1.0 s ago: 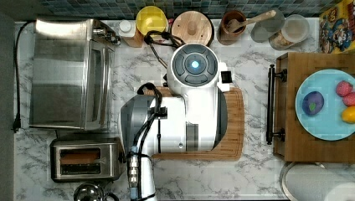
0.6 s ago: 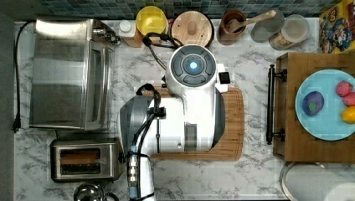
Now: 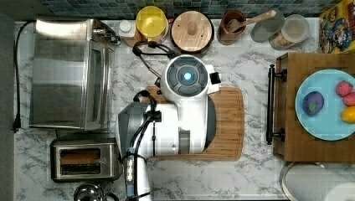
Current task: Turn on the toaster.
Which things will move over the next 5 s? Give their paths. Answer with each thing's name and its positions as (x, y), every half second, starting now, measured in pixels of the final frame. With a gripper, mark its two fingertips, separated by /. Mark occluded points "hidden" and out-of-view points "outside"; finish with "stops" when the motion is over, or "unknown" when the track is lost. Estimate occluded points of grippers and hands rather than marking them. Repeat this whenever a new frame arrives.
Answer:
gripper: (178, 95)/(173, 93) (156, 116)/(151, 115) (141, 134)/(136, 133) (136, 146)/(131, 146) (131, 151)/(126, 151) (130, 152)/(125, 153) (128, 157)/(123, 159) (128, 157)/(123, 158) (130, 155)/(126, 156) (133, 153)/(129, 154) (134, 152)/(129, 152)

